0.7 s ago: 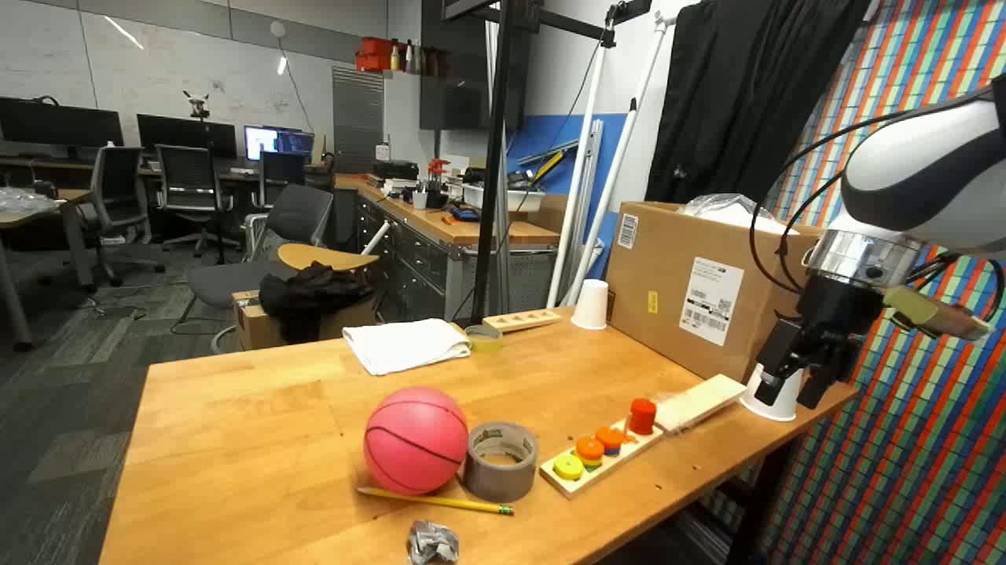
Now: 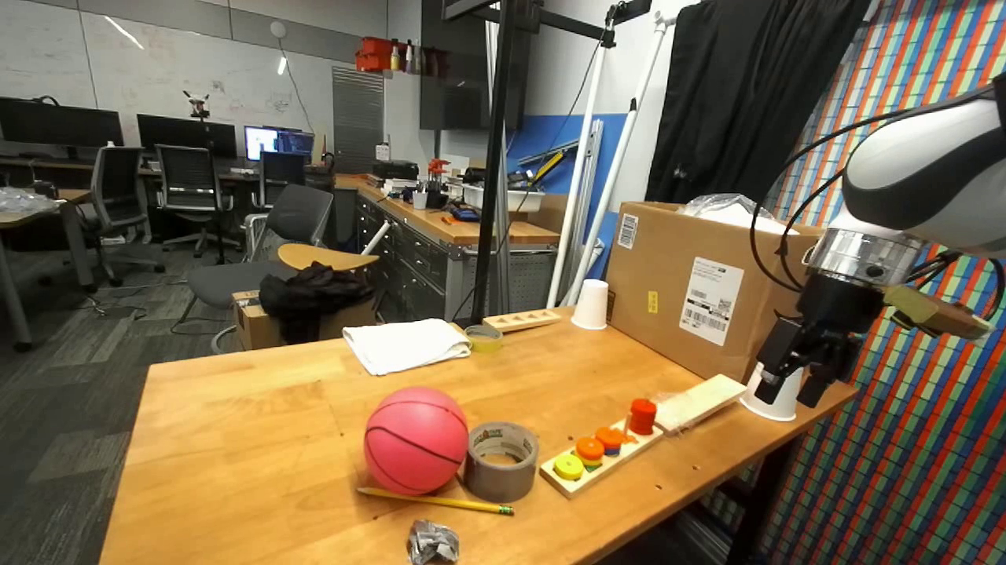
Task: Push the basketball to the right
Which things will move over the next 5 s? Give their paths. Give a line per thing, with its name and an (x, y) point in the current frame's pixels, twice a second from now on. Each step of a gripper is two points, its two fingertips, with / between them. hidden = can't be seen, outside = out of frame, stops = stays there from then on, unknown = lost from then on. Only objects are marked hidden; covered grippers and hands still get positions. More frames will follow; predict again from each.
gripper: (806, 403)/(767, 402) (806, 403)/(767, 402) (806, 403)/(767, 402) (805, 405)/(767, 404) (753, 363)/(720, 373) (651, 335)/(616, 351) (514, 414)/(461, 460) (409, 519)/outside (338, 503)/outside (269, 522)/outside (288, 482)/(199, 556)

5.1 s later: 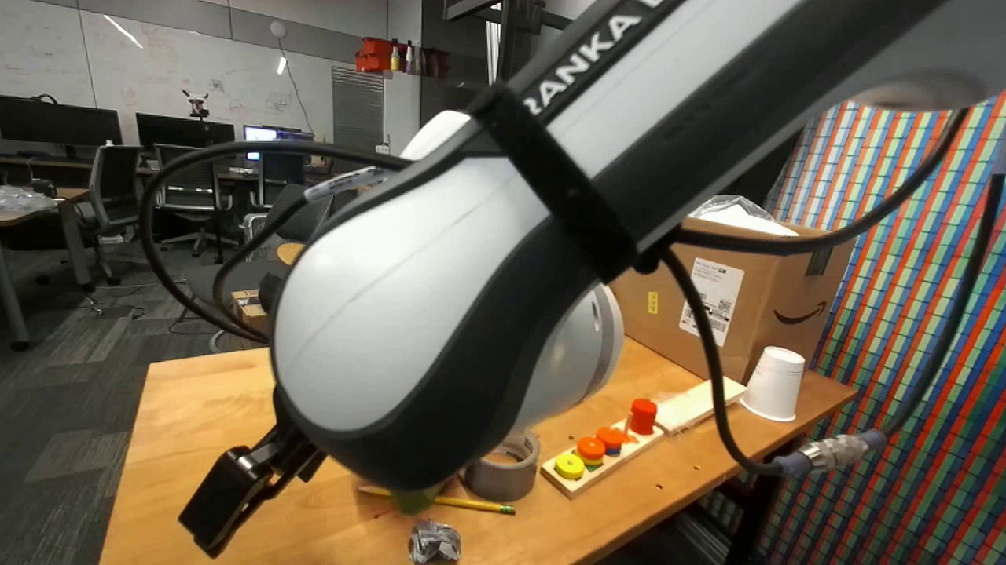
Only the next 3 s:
pink basketball: hidden (445, 430) (514, 404) (588, 376) (662, 348) (626, 355) (589, 363)
gray duct tape roll: (500, 461) (521, 461) (529, 465) (536, 470) (544, 474) stops
wooden stacking toy with colored discs: (604, 450) (614, 449) (619, 450) (624, 452) stops
gripper: (294, 477)/(208, 548) (377, 424)/(325, 469) (523, 319)/(498, 350) (599, 236)/(579, 270) (609, 308)/(588, 351) (602, 374)/(577, 423) (601, 378)/(575, 426)

